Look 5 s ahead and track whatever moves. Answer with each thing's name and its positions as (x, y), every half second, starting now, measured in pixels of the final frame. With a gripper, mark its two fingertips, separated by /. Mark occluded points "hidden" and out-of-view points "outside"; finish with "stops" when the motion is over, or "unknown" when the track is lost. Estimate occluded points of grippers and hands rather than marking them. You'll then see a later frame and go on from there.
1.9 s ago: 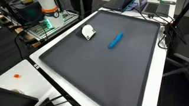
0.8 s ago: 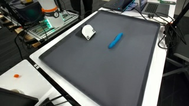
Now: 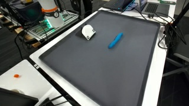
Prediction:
white dough scraper: (88, 32) (88, 32) (88, 32) (88, 32) (88, 32) (88, 32) (89, 31) (90, 31) (92, 28) (95, 20) (100, 8)
gripper: (79, 8)/(91, 7) (81, 18)/(92, 18) (82, 24)/(93, 24) (84, 26)/(94, 27) (85, 28)/(95, 29) (86, 29)/(95, 30) (88, 29)/(94, 30) (92, 30)/(92, 30) (93, 29)/(94, 29) (97, 20)/(97, 20) (98, 7)/(99, 7)

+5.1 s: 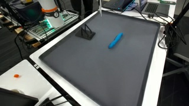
white dough scraper: (100, 6) (110, 3) (114, 4) (117, 5) (120, 11) (122, 16) (123, 21) (125, 27) (126, 29) (125, 30) (125, 31)
gripper: (99, 5)/(100, 5) (107, 0)/(107, 0) (112, 3)/(112, 3) (113, 4)/(114, 4) (118, 9)/(118, 9) (119, 17)/(119, 17) (120, 23)/(120, 23) (122, 27)/(122, 27) (122, 29)/(123, 29) (123, 30)/(123, 30) (122, 31)/(122, 31)

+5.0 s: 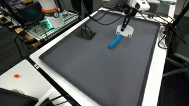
white dough scraper: (125, 31) (124, 31) (123, 31) (121, 31) (122, 27) (123, 25) (124, 26) (123, 29) (122, 31) (121, 33) (121, 34)
gripper: (122, 31)/(122, 31) (121, 32)/(121, 31) (120, 31)/(120, 31) (118, 30)/(119, 30) (119, 27)/(119, 27) (121, 24)/(121, 23) (121, 25)/(121, 25) (119, 28)/(120, 28) (119, 31)/(119, 31) (118, 32)/(119, 32) (118, 33)/(118, 33)

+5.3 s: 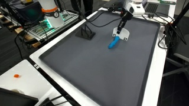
white dough scraper: (121, 34) (120, 34) (118, 33) (117, 33) (116, 31) (117, 29) (119, 29) (119, 31) (119, 33) (119, 35) (119, 36)
gripper: (118, 34)/(118, 33) (117, 33)/(117, 33) (115, 33)/(116, 32) (114, 32)/(114, 32) (113, 31)/(113, 30) (114, 28)/(114, 28) (115, 28)/(116, 28) (116, 30)/(116, 30) (116, 33)/(116, 33) (116, 35)/(116, 34) (116, 36)/(116, 35)

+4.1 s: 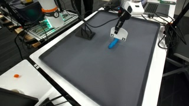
white dough scraper: (119, 34) (119, 35) (119, 36) (118, 37) (117, 36) (115, 34) (113, 32) (113, 30) (114, 29) (115, 32) (117, 35)
gripper: (116, 34)/(116, 33) (116, 35)/(116, 34) (116, 36)/(116, 35) (115, 36)/(115, 36) (114, 36)/(114, 35) (112, 34)/(112, 34) (110, 32)/(110, 32) (110, 28)/(110, 28) (110, 29)/(111, 29) (112, 31)/(112, 31) (114, 34)/(114, 34)

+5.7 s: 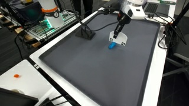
white dough scraper: (118, 38) (117, 39) (115, 40) (113, 38) (109, 35) (106, 30) (101, 26) (96, 25) (94, 27) (91, 29) (90, 30)
gripper: (114, 38)/(115, 38) (114, 39)/(114, 39) (113, 40)/(113, 39) (110, 38)/(110, 38) (106, 35)/(106, 35) (103, 28)/(104, 28) (100, 24)/(100, 24) (95, 24)/(95, 24) (93, 25)/(93, 25) (92, 28)/(92, 28) (91, 29)/(92, 29)

